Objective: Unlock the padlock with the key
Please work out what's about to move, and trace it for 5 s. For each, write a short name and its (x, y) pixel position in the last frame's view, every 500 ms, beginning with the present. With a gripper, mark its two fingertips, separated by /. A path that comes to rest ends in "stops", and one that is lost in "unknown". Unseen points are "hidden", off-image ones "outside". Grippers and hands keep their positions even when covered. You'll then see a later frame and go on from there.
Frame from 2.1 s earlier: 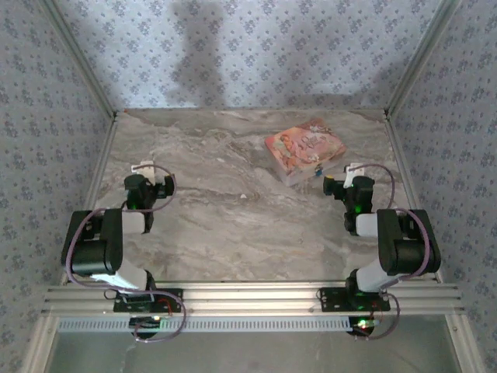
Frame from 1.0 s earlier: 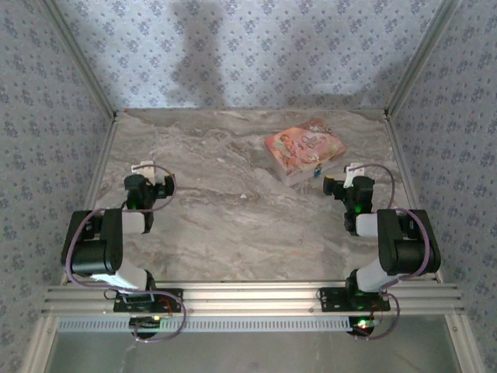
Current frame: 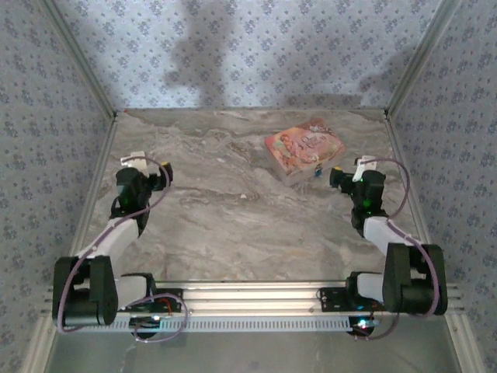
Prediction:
pink illustrated tin box: (306, 152) (306, 152) (306, 152) (305, 152) (302, 153) (300, 155) (280, 172) (260, 183) (248, 185) stops
small blue padlock: (318, 172) (318, 172) (318, 172) (315, 173) (312, 176) (308, 178) (290, 195) (266, 208) (249, 211) (244, 211) (241, 211)
robot's left gripper: (137, 168)/(164, 164) (184, 165)/(206, 156) (246, 162)/(263, 154) (269, 164)/(283, 155) (274, 164)/(286, 155) (268, 167)/(280, 160) (247, 184)/(261, 177) (226, 192)/(241, 184) (211, 182)/(227, 173) (202, 169)/(221, 161) (211, 171)/(233, 168)
robot's right gripper: (338, 168)/(365, 171) (340, 150)/(361, 158) (339, 129)/(355, 140) (329, 129)/(343, 137) (323, 133)/(335, 139) (316, 139)/(329, 144) (296, 157)/(309, 160) (280, 177)/(293, 178) (266, 192)/(280, 191) (280, 185)/(300, 186) (295, 201)/(315, 204)

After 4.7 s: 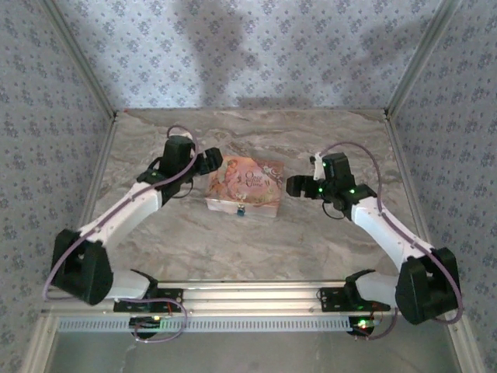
robot's left gripper: (196, 162)/(217, 155) (220, 179)/(242, 177) (225, 180)/(246, 179) (225, 180)/(246, 179) (225, 180)/(246, 178) (225, 179)/(246, 178) (225, 178)/(247, 176) (225, 178)/(247, 176) (234, 174)/(253, 172) (270, 169)/(285, 173) (278, 173)/(287, 175)
robot's right gripper: (289, 184)/(311, 185) (294, 224)/(313, 226) (294, 241)/(309, 240) (294, 239)/(306, 239) (296, 239)/(304, 239) (297, 240)/(305, 239) (301, 240)/(305, 239) (303, 239)/(303, 239) (294, 217)/(294, 217) (288, 186)/(289, 186) (286, 184)/(286, 184)

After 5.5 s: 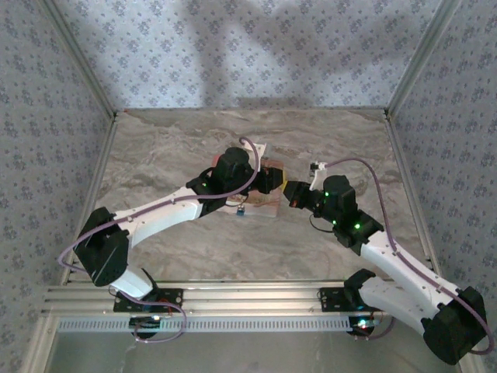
small silver key: (283, 183) (280, 182) (277, 181) (274, 180) (274, 180) (271, 181) (267, 186) (256, 186) stops
robot's left gripper: (282, 174)/(285, 174) (278, 171)/(279, 171) (276, 169)/(277, 169) (278, 170)/(278, 170) (278, 170)/(278, 170) (275, 170)/(278, 171) (236, 177)/(253, 182) (224, 217)/(243, 217) (233, 214)/(251, 217) (234, 213)/(250, 217) (238, 212)/(251, 216)
robot's right gripper: (283, 184)/(283, 184) (291, 181)/(296, 183) (279, 183)/(282, 181) (273, 182)/(275, 181) (273, 182)/(273, 181) (273, 183)/(274, 182) (271, 189)/(271, 189) (259, 189)/(260, 189) stops

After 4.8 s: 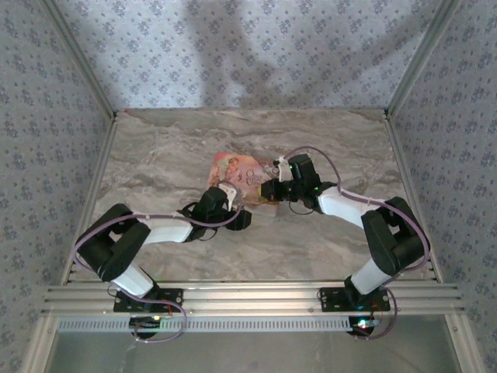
small silver key: (256, 188) (256, 188) (256, 188) (256, 188) (256, 187) (260, 188) (267, 212) (263, 216) (261, 216) (259, 212) (257, 211)
robot's left gripper: (235, 212)/(250, 216) (241, 212)/(251, 214) (241, 210)/(249, 212) (240, 209)/(247, 209) (241, 209)/(246, 209) (246, 208)/(251, 207) stops
robot's right gripper: (259, 191)/(260, 191) (259, 191)/(260, 191) (259, 191)/(259, 191) (258, 192)/(258, 192) (258, 191)/(258, 191) (267, 190)/(267, 190) (271, 218)/(271, 218) (265, 223)/(266, 223) (264, 218)/(265, 218) (262, 215)/(263, 214) (260, 214)/(260, 213)

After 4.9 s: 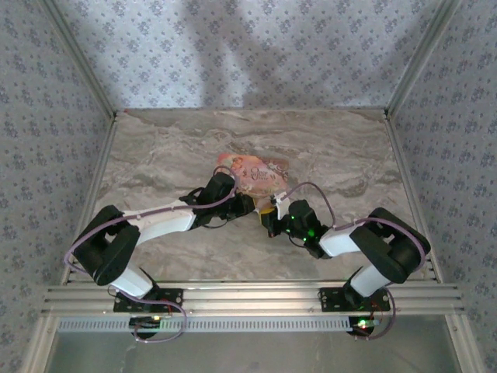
robot's left gripper: (249, 208)/(254, 206) (249, 208)/(254, 206) (249, 208)/(254, 206) (248, 207)/(253, 204) (248, 206)/(252, 203) (248, 204)/(253, 202) (248, 202)/(252, 200) (248, 205)/(252, 202) (249, 208)/(255, 204) (240, 206)/(253, 199) (238, 208)/(247, 201)
robot's right gripper: (260, 214)/(261, 213) (260, 213)/(260, 213) (260, 213)/(260, 213) (258, 211)/(259, 211) (257, 209)/(258, 209) (256, 208)/(256, 207) (254, 205)/(255, 204) (255, 208)/(255, 207) stops

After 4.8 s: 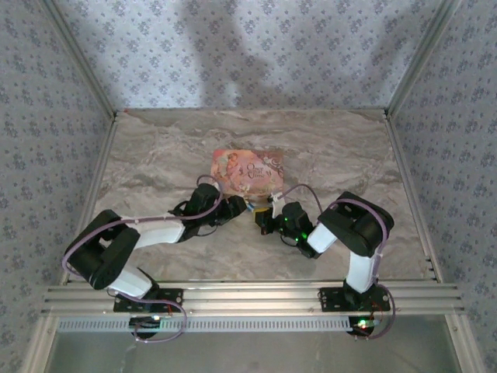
pink illustrated tin box: (247, 177) (245, 177) (243, 176) (241, 175) stops
robot's left gripper: (235, 211)/(245, 204) (239, 207)/(247, 200) (240, 207)/(247, 200) (240, 206)/(248, 197) (242, 205)/(247, 199) stops
robot's right gripper: (254, 212)/(255, 212) (251, 211)/(251, 211) (249, 211)/(249, 211) (248, 210)/(248, 210) (246, 208)/(246, 208) (244, 208)/(247, 208) (251, 204)/(259, 202) (257, 202)/(275, 187) (255, 221)/(265, 196) (248, 222)/(255, 203) (248, 214)/(253, 202)

